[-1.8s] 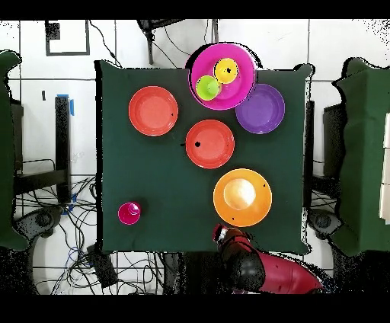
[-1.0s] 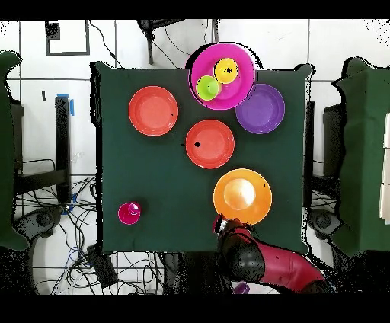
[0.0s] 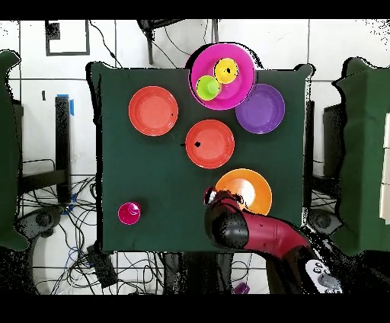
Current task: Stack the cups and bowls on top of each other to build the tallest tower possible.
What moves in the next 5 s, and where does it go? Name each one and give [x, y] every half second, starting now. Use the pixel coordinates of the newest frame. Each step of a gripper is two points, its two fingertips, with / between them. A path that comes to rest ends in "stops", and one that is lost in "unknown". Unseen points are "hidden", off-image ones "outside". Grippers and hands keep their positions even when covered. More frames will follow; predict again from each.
gripper: [216, 187]/[227, 190] [218, 178]/[230, 182] [219, 170]/[231, 173] [219, 169]/[230, 173] [217, 174]/[228, 177] [210, 177]/[221, 181] [206, 181]/[217, 185] [206, 182]/[217, 186] [213, 182]/[223, 186] [215, 183]/[226, 187] [224, 185]/[224, 185]

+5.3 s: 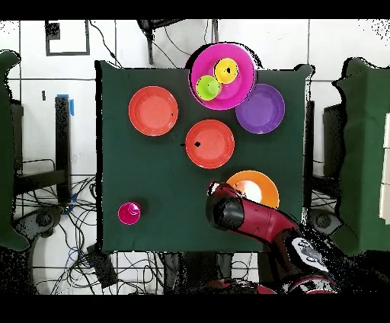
orange bowl: [250, 199] [252, 199] [254, 194] [254, 191] [255, 184] [258, 172] [263, 158] [263, 136] [248, 103] [228, 77] [217, 62]
gripper: [225, 185]/[225, 185] [227, 184]/[227, 184] [241, 179]/[241, 179] [245, 181]/[245, 181] [248, 174]/[248, 174] [251, 163]/[251, 163] [255, 147]/[255, 147] [257, 115]/[257, 115] [240, 79]/[240, 79] [208, 50]/[208, 50] [196, 41]/[196, 41]

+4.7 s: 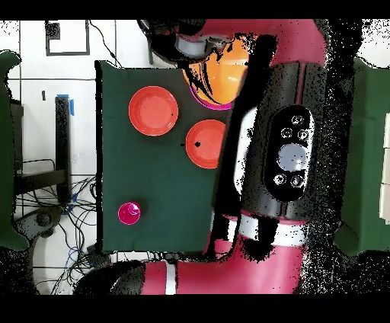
orange bowl: [220, 68] [215, 58] [226, 54] [231, 55] [245, 58] [266, 63] [271, 63] [266, 68] [263, 73] [258, 73] [246, 70]
gripper: [200, 44]/[200, 44] [199, 40]/[199, 40] [209, 33]/[209, 33] [214, 33]/[214, 33] [227, 35]/[227, 35] [255, 39]/[255, 39] [257, 37]/[257, 37] [247, 46]/[247, 46] [247, 50]/[247, 50] [243, 49]/[243, 49] [227, 50]/[227, 50]

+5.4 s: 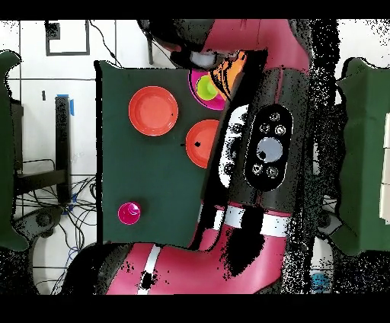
orange bowl: [243, 71] [245, 73] [247, 74] [246, 74] [242, 74] [238, 73] [235, 73] [234, 73] [241, 73] stops
gripper: [223, 51]/[223, 51] [225, 53]/[225, 53] [228, 52]/[228, 52] [227, 56]/[227, 56] [221, 58]/[221, 58] [218, 62]/[218, 62] [215, 62]/[215, 62] [210, 63]/[210, 63] [207, 67]/[207, 67] [209, 68]/[209, 68] [205, 67]/[205, 67]

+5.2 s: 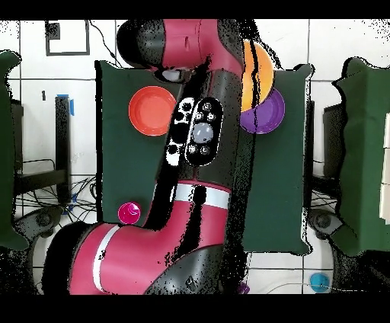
orange bowl: [239, 76] [236, 77] [233, 76] [233, 76] [235, 78] [235, 78] [233, 77] [242, 83] stops
gripper: [203, 66]/[203, 66] [199, 65]/[199, 65] [197, 64]/[197, 64] [194, 63]/[199, 64] [189, 62]/[202, 66] [189, 60]/[202, 63] [185, 56]/[198, 60] [179, 51]/[192, 55] [175, 49]/[188, 53] [174, 49]/[188, 52] [167, 51]/[180, 55]

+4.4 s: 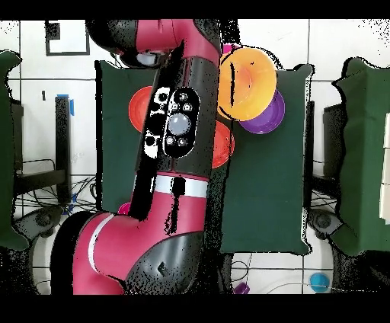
gripper: [175, 49]/[188, 53] [170, 49]/[183, 53] [160, 53]/[173, 57] [145, 42]/[160, 46] [153, 26]/[169, 32] [177, 22]/[192, 29] [185, 23]/[200, 31] [194, 18]/[210, 26] [209, 20]/[224, 29] [218, 22]/[232, 30] [213, 22]/[227, 31]

